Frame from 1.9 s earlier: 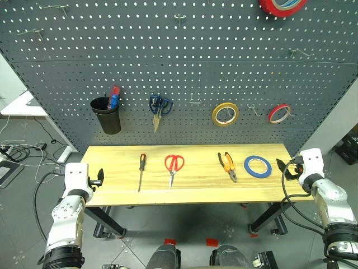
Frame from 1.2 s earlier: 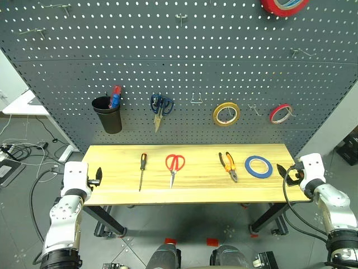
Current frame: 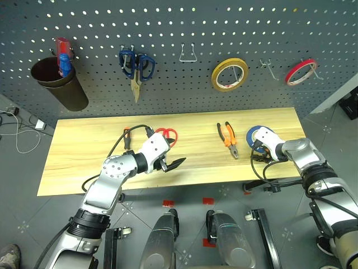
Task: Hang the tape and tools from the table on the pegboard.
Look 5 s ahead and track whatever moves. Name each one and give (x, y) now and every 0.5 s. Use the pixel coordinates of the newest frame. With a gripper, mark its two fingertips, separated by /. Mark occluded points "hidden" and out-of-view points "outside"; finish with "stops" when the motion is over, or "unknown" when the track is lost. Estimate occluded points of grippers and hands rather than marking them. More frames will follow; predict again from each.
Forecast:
blue tape roll: (261, 138) (267, 136) (274, 90) (263, 76) (264, 76) (266, 75) (262, 73) (255, 70) (262, 71) (269, 71) (267, 70)
orange and black pliers: (229, 140) (232, 140) (227, 137) (227, 138) (228, 137) (227, 137) (226, 135) (202, 109) (184, 27) (179, 5) (183, 24)
left gripper: (175, 140)/(186, 158) (186, 140)/(196, 159) (192, 119)/(206, 138) (186, 119)/(200, 136) (166, 140)/(176, 159) (159, 150)/(167, 170) (161, 149)/(169, 168) (139, 135)/(155, 149) (128, 94)/(151, 108) (135, 89)/(157, 101) (140, 94)/(161, 106)
right gripper: (250, 157)/(267, 146) (261, 148)/(266, 146) (254, 110)/(260, 108) (250, 95)/(274, 89) (230, 124)/(257, 119) (223, 140)/(240, 138) (225, 139)/(232, 138) (200, 119)/(207, 117) (176, 36)/(186, 35) (172, 13)/(182, 11) (179, 43)/(189, 41)

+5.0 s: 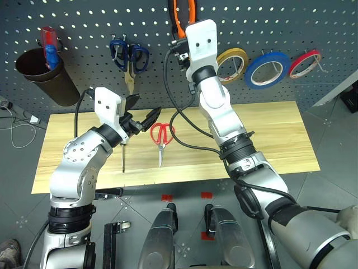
orange and black pliers: (183, 24) (186, 34) (190, 36) (187, 37) stops
red-handled scissors: (162, 141) (162, 141) (164, 140) (162, 140) (161, 145) (151, 138) (134, 75) (132, 72) (133, 74) (135, 77) (131, 71)
left gripper: (140, 94)/(161, 106) (137, 101)/(162, 113) (134, 151)/(163, 155) (150, 151)/(161, 152) (156, 155)/(159, 156) (142, 148)/(146, 149) (125, 94)/(131, 95) (124, 92)/(130, 93) (125, 93)/(131, 94) (129, 94)/(134, 96) (121, 136)/(148, 138)
right gripper: (179, 43)/(189, 41) (175, 51)/(208, 47) (176, 132)/(197, 118) (178, 146)/(196, 130) (185, 150)/(202, 132) (190, 142)/(209, 121) (189, 129)/(210, 109) (190, 126)/(210, 106) (185, 120)/(207, 98) (178, 111)/(201, 87) (170, 122)/(193, 103)

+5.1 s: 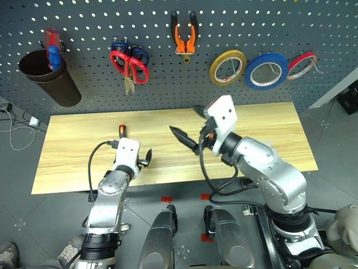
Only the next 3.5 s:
blue tape roll: (266, 71) (262, 71) (261, 70) (259, 71) (266, 76) (264, 75) (259, 75) (255, 80)
orange and black pliers: (185, 38) (183, 36) (180, 36) (182, 37) (190, 41) (187, 41) (183, 41) (183, 48)
red-handled scissors: (129, 69) (128, 70) (124, 71) (124, 71) (135, 72) (133, 72) (130, 72) (132, 76)
black and orange screwdriver: (123, 146) (123, 145) (111, 139) (100, 131) (54, 40) (14, 14) (16, 38) (32, 62)
left gripper: (119, 146)/(151, 149) (92, 137)/(124, 137) (98, 134)/(119, 134) (97, 129)/(105, 129) (48, 47)/(62, 49) (8, 0)/(22, 2) (10, 32)/(27, 35) (36, 67)/(90, 63)
right gripper: (169, 126)/(192, 107) (154, 141)/(174, 118) (153, 142)/(171, 117) (155, 141)/(171, 115) (148, 124)/(167, 96) (130, 111)/(154, 84) (129, 113)/(152, 86) (156, 118)/(178, 93)

